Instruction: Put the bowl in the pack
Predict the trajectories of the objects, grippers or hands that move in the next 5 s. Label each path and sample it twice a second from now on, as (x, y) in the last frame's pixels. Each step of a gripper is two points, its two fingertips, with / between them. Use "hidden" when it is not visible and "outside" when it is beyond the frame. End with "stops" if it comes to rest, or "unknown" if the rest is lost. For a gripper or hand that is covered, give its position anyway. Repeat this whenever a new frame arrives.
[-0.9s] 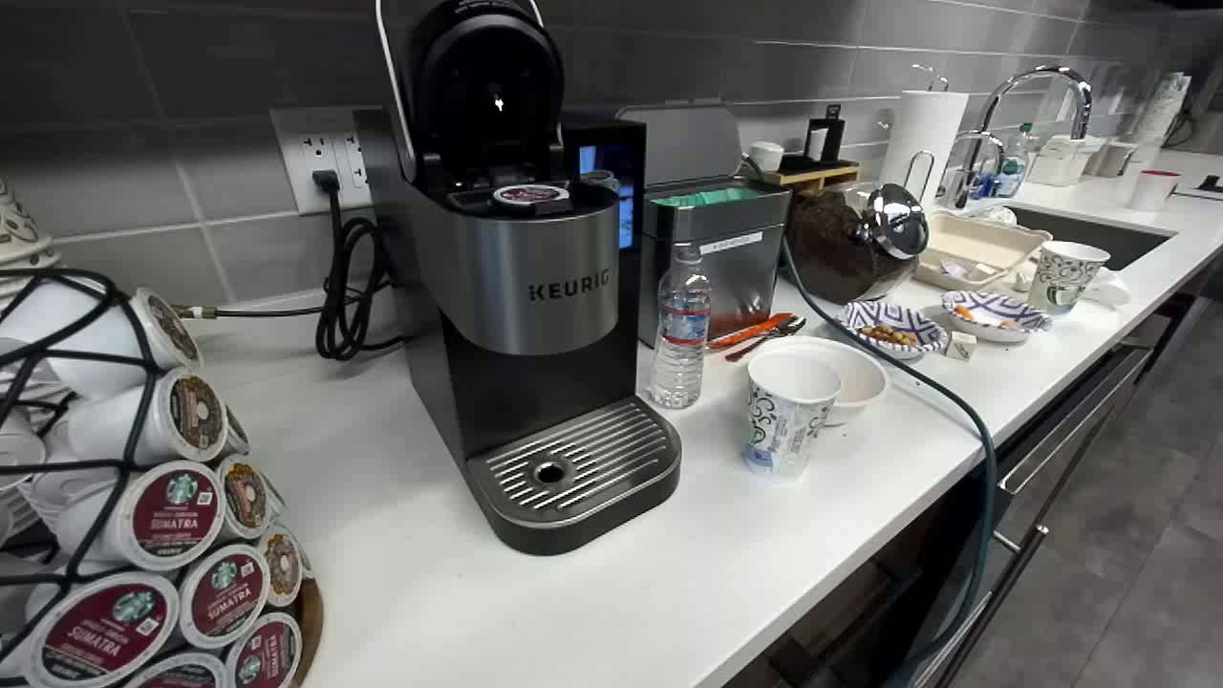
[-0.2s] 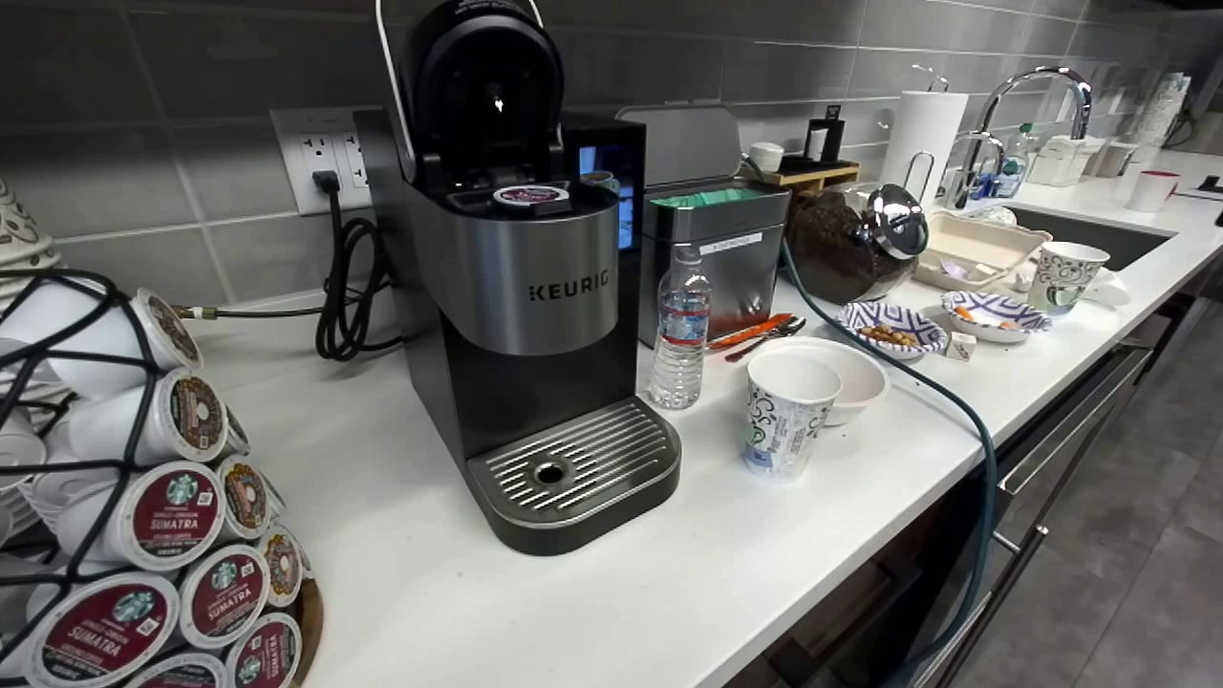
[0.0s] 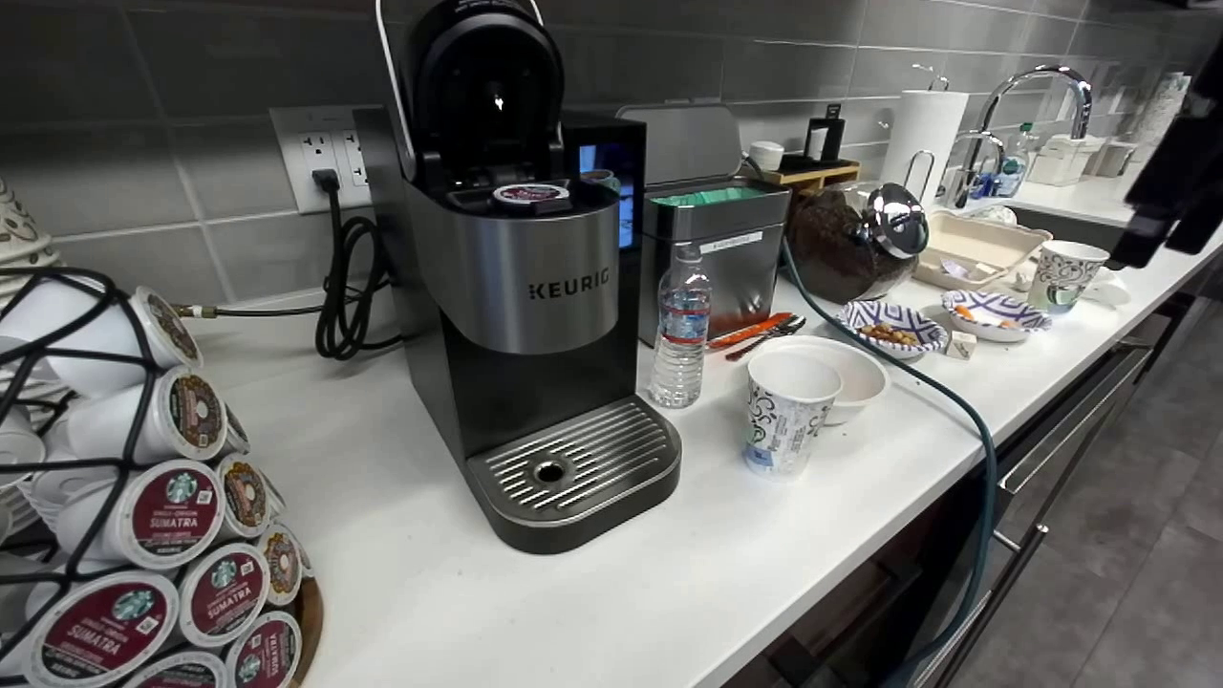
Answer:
white bowl: (820, 380) (820, 380) (820, 380) (820, 380) (820, 380) (831, 349) (849, 296) (951, 236) (1007, 203) (1000, 184) (986, 162)
gripper: (1181, 248)/(1133, 263) (1019, 307)/(947, 302) (988, 310)/(916, 302) (953, 354)/(887, 347) (906, 377)/(863, 372) (872, 369)/(864, 368) (886, 304)/(880, 302) (1015, 224)/(1009, 220) (1104, 211)/(1098, 206) (1058, 161)/(1053, 156) (1031, 165)/(1028, 160)

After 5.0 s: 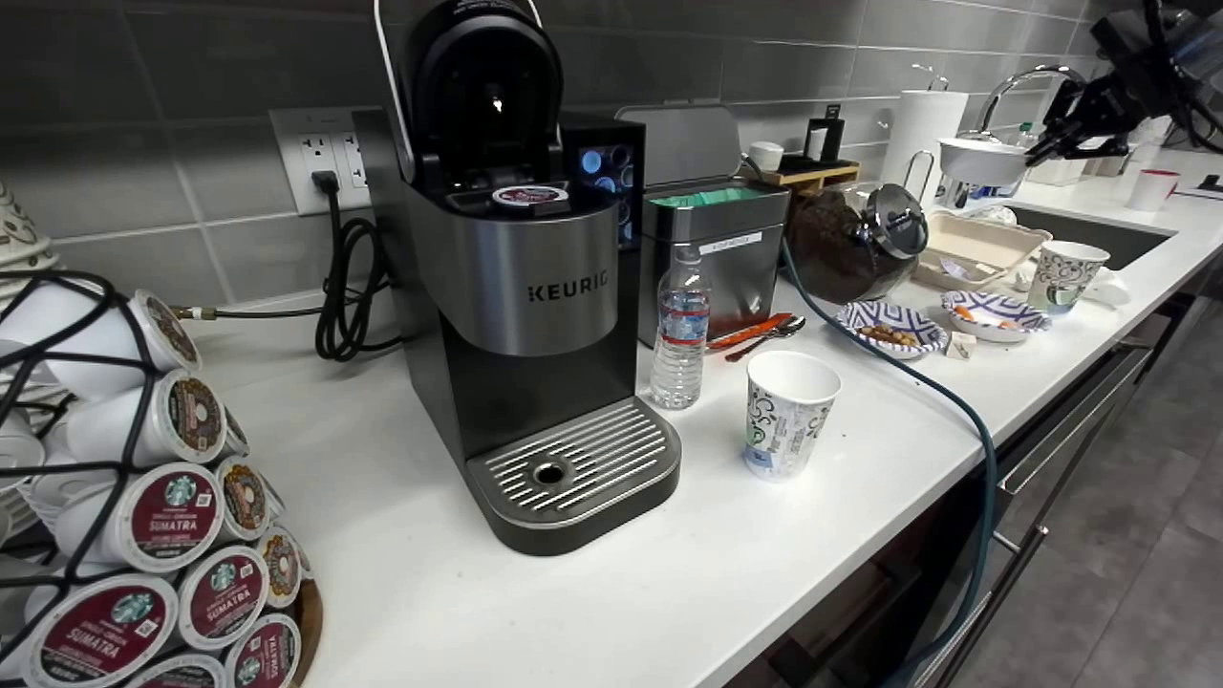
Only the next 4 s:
white bowl: (986, 162) (976, 188) (967, 213) (957, 237) (946, 236) (939, 238) stops
gripper: (1031, 165)/(1028, 160) (1026, 177)/(1023, 173) (1002, 220)/(1000, 216) (989, 248)/(987, 244) (975, 245)/(974, 242) (968, 245)/(967, 242) (981, 255)/(968, 236) (1075, 228)/(1030, 199) (1174, 233)/(1098, 209)

